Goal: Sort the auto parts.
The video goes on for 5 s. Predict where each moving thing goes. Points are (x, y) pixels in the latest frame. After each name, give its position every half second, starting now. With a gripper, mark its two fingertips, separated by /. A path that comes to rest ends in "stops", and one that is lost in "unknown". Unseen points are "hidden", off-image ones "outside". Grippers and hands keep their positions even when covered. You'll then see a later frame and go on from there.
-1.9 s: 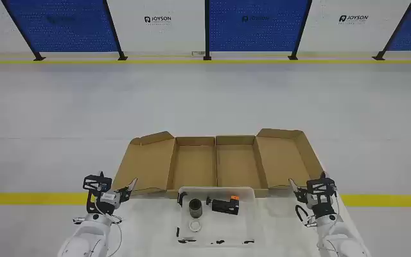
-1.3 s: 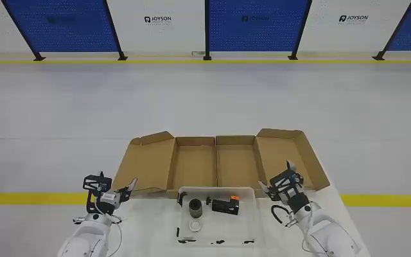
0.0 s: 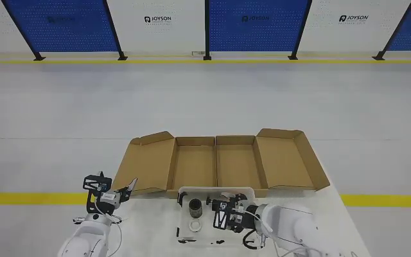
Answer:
dark metal cylinder: (196, 208) (196, 208) (196, 208) (196, 208) (196, 208) (195, 208) (195, 208) (196, 209) (197, 211) (213, 205) (228, 168)
right gripper: (217, 222)/(222, 193) (211, 219)/(214, 195) (204, 218)/(207, 196) (203, 220)/(203, 197) (196, 218)/(197, 199) (194, 216)/(195, 200) (193, 215)/(195, 201) (194, 217)/(195, 203) (194, 218)/(196, 204) (212, 216)/(215, 193) (225, 175)/(231, 156)

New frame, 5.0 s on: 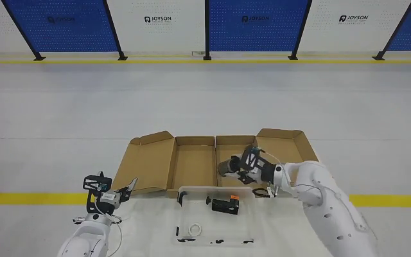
dark metal cylinder: (228, 168) (232, 165) (237, 163) (241, 161) (242, 163) (243, 164) stops
right gripper: (225, 175)/(231, 156) (229, 171)/(235, 155) (233, 167)/(240, 154) (236, 163)/(244, 153) (239, 164)/(246, 154) (237, 176)/(243, 160) (231, 195)/(236, 169) (226, 209)/(231, 178) (224, 203)/(235, 186) (223, 203)/(236, 191) (224, 204)/(236, 193)

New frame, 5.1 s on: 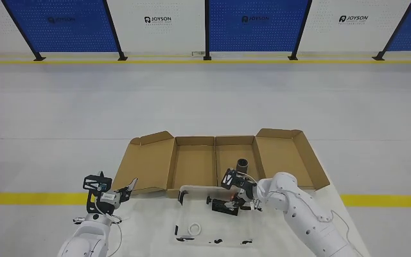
black part with orange connector: (224, 206) (222, 211) (222, 211) (222, 210) (222, 209) (222, 208) (219, 209) (215, 205) (214, 198) (201, 179) (191, 161)
white ring: (194, 229) (181, 221) stops
right gripper: (224, 204)/(236, 193) (221, 211)/(231, 195) (224, 219)/(232, 188) (222, 218)/(229, 199) (221, 217)/(227, 201) (221, 215)/(226, 201) (219, 217)/(224, 202) (219, 214)/(225, 197) (218, 206)/(224, 189) (204, 187)/(208, 168) (192, 169)/(196, 151)

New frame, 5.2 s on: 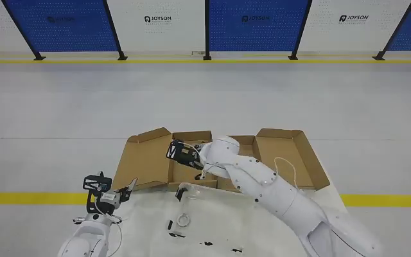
black part with orange connector: (189, 156) (196, 161) (198, 167) (197, 174) stops
left gripper: (101, 172)/(137, 178) (101, 172)/(137, 178) (101, 172)/(137, 178) (101, 172)/(137, 178) (101, 172)/(137, 178) (101, 172)/(137, 178) (101, 172)/(137, 178) (138, 177)/(166, 195) (164, 182)/(189, 205) (169, 186)/(195, 208) (182, 189)/(206, 213)
right gripper: (190, 164)/(195, 147) (196, 168)/(200, 154) (195, 171)/(200, 156) (182, 171)/(193, 148) (173, 167)/(184, 142) (207, 192)/(215, 165) (228, 204)/(240, 168) (232, 206)/(244, 168) stops

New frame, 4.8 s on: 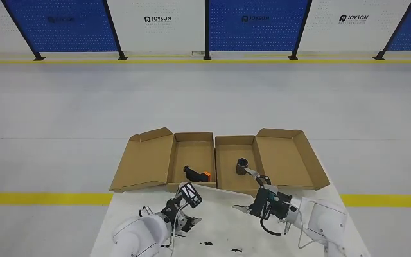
left gripper: (178, 194)/(202, 218) (186, 184)/(209, 208) (185, 189)/(206, 214) (183, 198)/(202, 219) (182, 203)/(199, 222) (181, 206)/(196, 223) (180, 209)/(193, 224) (184, 209)/(196, 224) (188, 208)/(201, 223) (193, 209)/(205, 223) (195, 211)/(207, 223)

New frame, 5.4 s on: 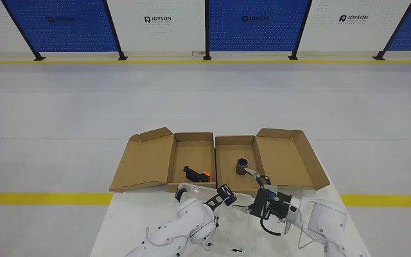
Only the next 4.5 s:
white ring: hidden hidden hidden hidden hidden (185, 182) (188, 170) (191, 157) (188, 154) (180, 158)
left gripper: (198, 212)/(209, 224) (196, 213)/(206, 223) (195, 215)/(203, 223) (196, 214)/(203, 221) (196, 203)/(204, 210) (181, 178)/(191, 185) (183, 165)/(197, 171) (186, 152)/(203, 157) (177, 150)/(200, 159) (161, 155)/(191, 172)

